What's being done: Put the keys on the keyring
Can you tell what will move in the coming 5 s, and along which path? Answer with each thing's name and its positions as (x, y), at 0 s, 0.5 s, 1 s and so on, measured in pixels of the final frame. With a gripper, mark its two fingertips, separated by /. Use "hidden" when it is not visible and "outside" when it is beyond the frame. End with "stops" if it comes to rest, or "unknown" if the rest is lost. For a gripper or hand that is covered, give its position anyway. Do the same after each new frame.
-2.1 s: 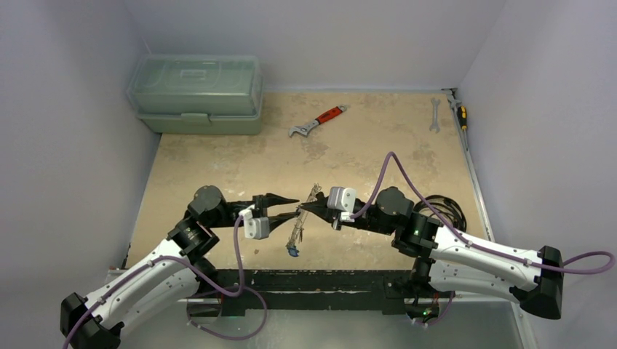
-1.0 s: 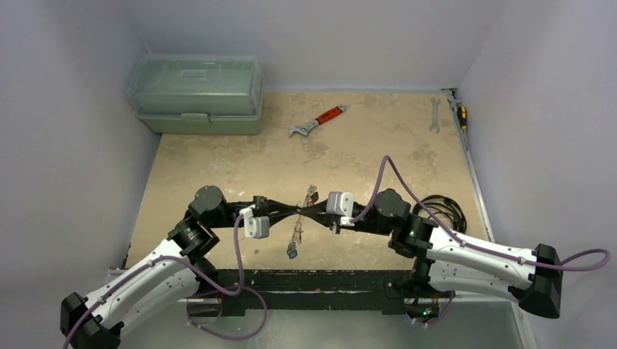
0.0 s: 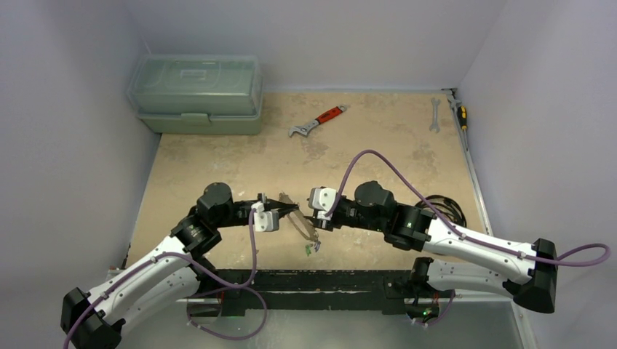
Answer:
large metal keyring with tagged keys: (299, 219) (295, 225) (293, 231) (296, 232) (297, 231) (298, 240) (297, 239) (297, 238) (296, 233) stops
robot's left gripper: (298, 205)/(298, 207) (299, 212)/(299, 214) (298, 216)/(298, 217) (298, 216)/(298, 218) (301, 219)/(301, 221) (300, 229)/(300, 231) (300, 232)/(299, 234) (299, 228)/(298, 229) (299, 218)/(299, 220) stops
robot's right gripper: (304, 215)/(307, 200) (304, 210)/(306, 197) (302, 209)/(304, 197) (306, 208)/(308, 197) (307, 203)/(309, 196) (298, 202)/(300, 194) (297, 219)/(297, 212) (303, 227)/(304, 220) (302, 232)/(303, 225) (302, 219)/(304, 212) (300, 220)/(302, 213)

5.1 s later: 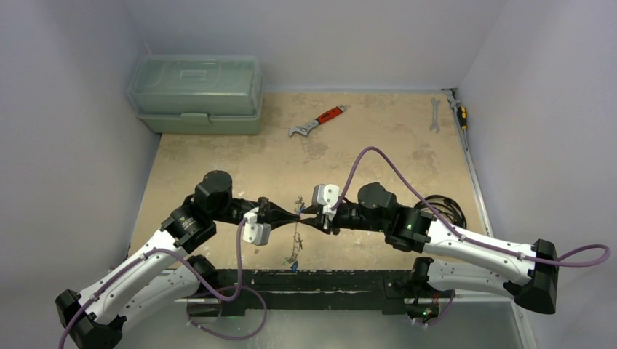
large metal keyring with tagged keys: (297, 232) (300, 227) (298, 224) (297, 220) (297, 217) (301, 215) (304, 213) (307, 213) stops
robot's left gripper: (300, 218)/(299, 219) (299, 217)/(299, 219) (299, 217)/(299, 218) (297, 211)/(297, 213) (294, 207)/(294, 209) (293, 201)/(293, 210) (299, 198)/(299, 209) (303, 202)/(303, 210) stops
robot's right gripper: (299, 220)/(301, 212) (297, 220)/(298, 213) (297, 216)/(297, 216) (299, 209)/(299, 209) (299, 203)/(299, 203) (305, 202)/(305, 202) (308, 200)/(308, 200) (307, 203)/(307, 203) stops

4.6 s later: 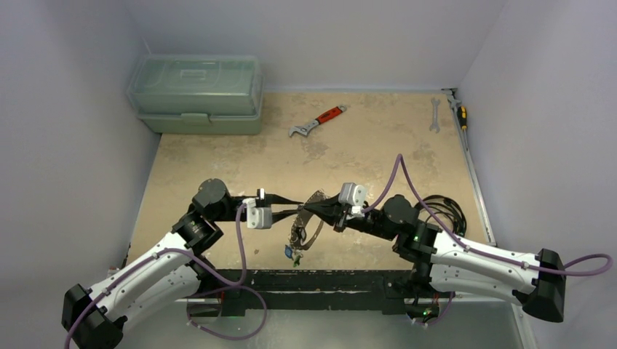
large metal keyring with tagged keys: (308, 222) (309, 215) (307, 224) (306, 220) (304, 219) (303, 218) (302, 218) (301, 217) (301, 218) (299, 213) (303, 196)
robot's right gripper: (304, 205)/(304, 205) (303, 206)/(303, 206) (303, 207)/(303, 207) (302, 209)/(305, 201) (313, 193)/(331, 175) (311, 202)/(323, 192) (304, 219)/(308, 213) (298, 221)/(300, 219) (294, 224)/(295, 224) (294, 222)/(294, 222) (306, 186)/(308, 185)

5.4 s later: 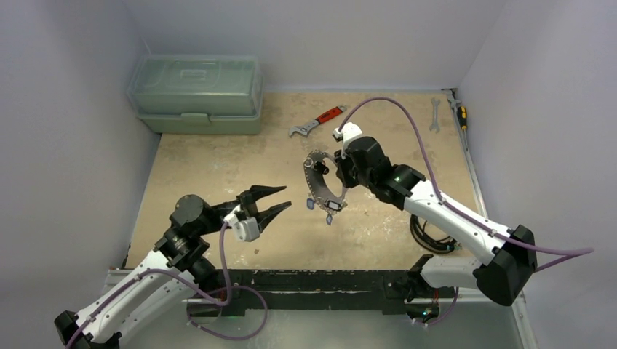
large metal keyring with tagged keys: (325, 181) (329, 185) (330, 193) (333, 200) (336, 200) (338, 197) (338, 193) (333, 186) (318, 184) (302, 189) (293, 220)
robot's left gripper: (288, 187)/(291, 201) (288, 179)/(293, 192) (284, 175)/(290, 188) (307, 200)/(307, 214) (318, 195)/(318, 202) (315, 193)/(315, 198) (304, 196)/(305, 203) (275, 163)/(293, 192) (221, 143)/(256, 153) (205, 147)/(242, 151) (194, 149)/(232, 150)
robot's right gripper: (339, 172)/(342, 171) (346, 162)/(348, 160) (339, 173)/(340, 170) (333, 183)/(333, 181) (329, 183)/(329, 180) (334, 179)/(334, 176) (341, 175)/(341, 172) (337, 169)/(337, 166) (319, 155)/(320, 152) (308, 171)/(309, 168) (298, 213)/(299, 210)

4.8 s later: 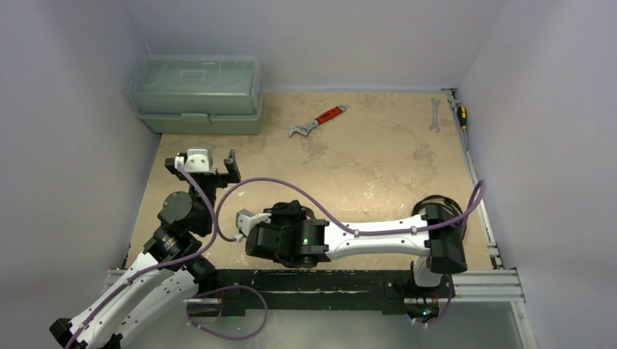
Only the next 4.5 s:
large metal keyring with tagged keys: (287, 218) (304, 226) (307, 223) (307, 221) (304, 222) stops
robot's right gripper: (294, 203)/(295, 200) (312, 206)/(313, 203) (322, 202)/(323, 199) (316, 195)/(316, 192) (295, 207)/(294, 204) (300, 212)/(300, 209) (300, 207)/(299, 185) (306, 192)/(311, 165) (315, 160)/(342, 141) (344, 160)/(373, 156)

